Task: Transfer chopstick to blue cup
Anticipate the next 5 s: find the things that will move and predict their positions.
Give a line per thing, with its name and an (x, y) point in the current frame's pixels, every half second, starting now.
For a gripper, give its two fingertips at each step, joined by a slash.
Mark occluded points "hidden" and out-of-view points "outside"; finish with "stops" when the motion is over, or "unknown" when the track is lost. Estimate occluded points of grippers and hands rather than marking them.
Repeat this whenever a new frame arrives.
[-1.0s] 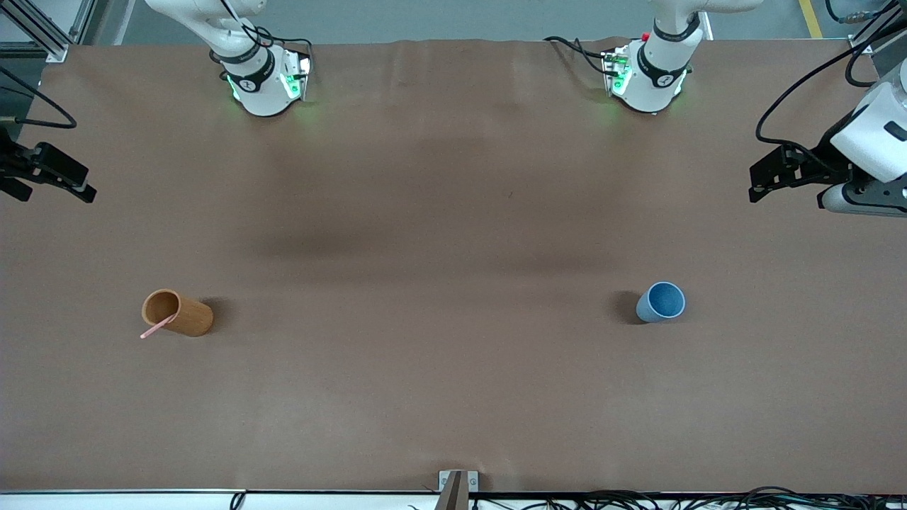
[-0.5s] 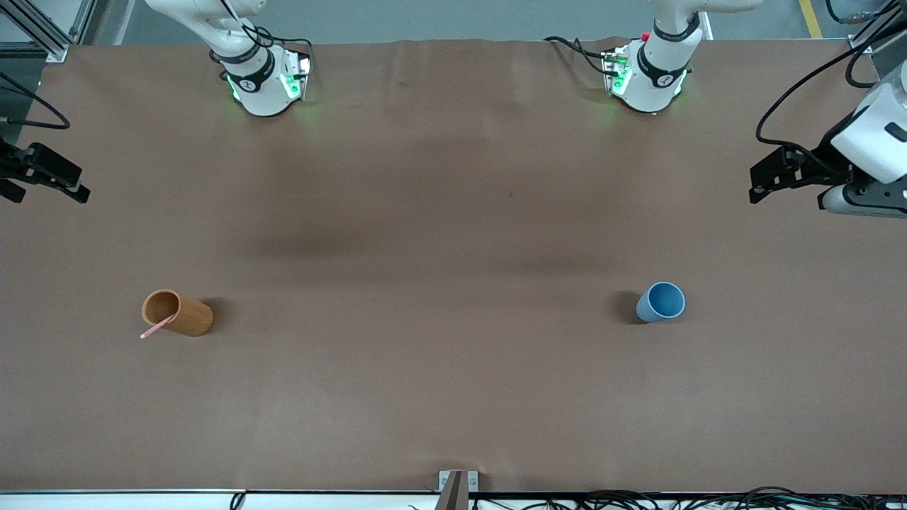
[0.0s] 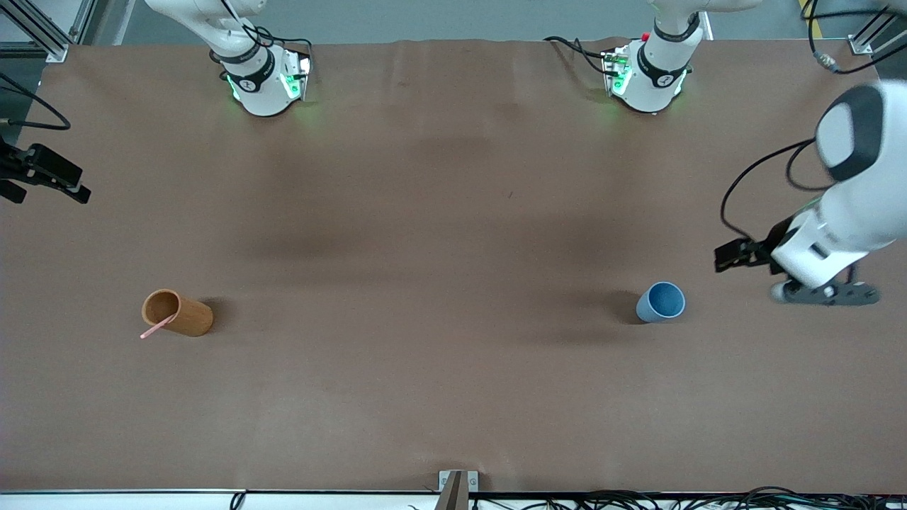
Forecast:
pink chopstick: (169, 320) (169, 320) (169, 320) (169, 320) (169, 320) (169, 320) (165, 317) (129, 280) (113, 238) (201, 233) (319, 241)
blue cup: (660, 302) (660, 302) (658, 305) (655, 308) (595, 298) (519, 284) (479, 281) (472, 285) stops
robot's left gripper: (719, 267)/(769, 269) (673, 300)/(714, 301) (662, 304)/(693, 304) (670, 306)/(672, 306) (631, 307)/(633, 307) (523, 279)/(525, 278) (491, 279)/(493, 278) (484, 281)/(486, 280) (482, 294)/(499, 287) (608, 278)/(658, 272) (723, 222)/(782, 225)
robot's right gripper: (26, 198)/(85, 198) (30, 208)/(89, 208) (40, 279)/(94, 282) (87, 337)/(124, 343) (118, 337)/(143, 344) (137, 336)/(146, 339) (130, 334)/(134, 336) (74, 286)/(79, 288) (51, 227)/(57, 227) (116, 232)/(123, 231) (308, 225)/(314, 224)

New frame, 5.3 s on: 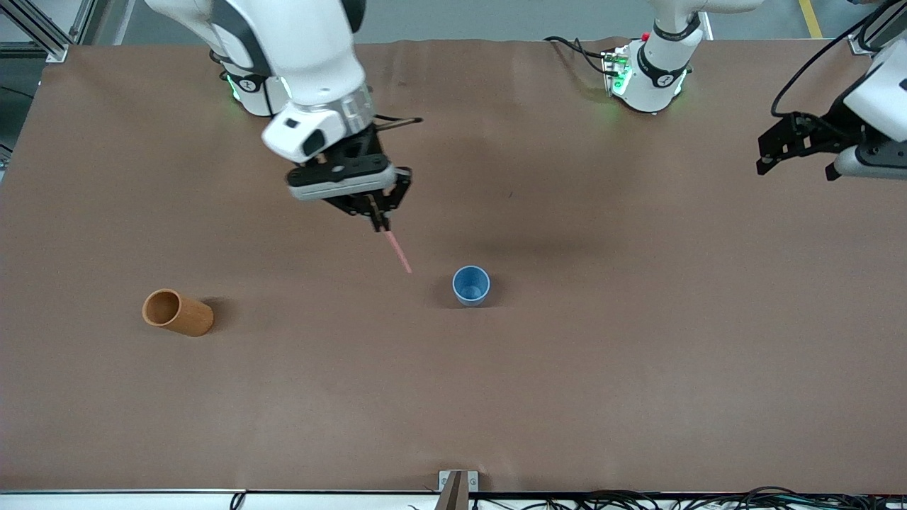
pink chopstick: (394, 245) (453, 246) (461, 259) stops
robot's right gripper: (379, 229)/(385, 228) (448, 231)/(453, 230) (451, 248)/(456, 246) (459, 261)/(464, 259) (447, 265)/(473, 256) (384, 272)/(436, 262) (203, 246)/(259, 250) (80, 215)/(138, 222) (72, 187)/(131, 189) (66, 189)/(126, 188) (45, 191)/(105, 191)

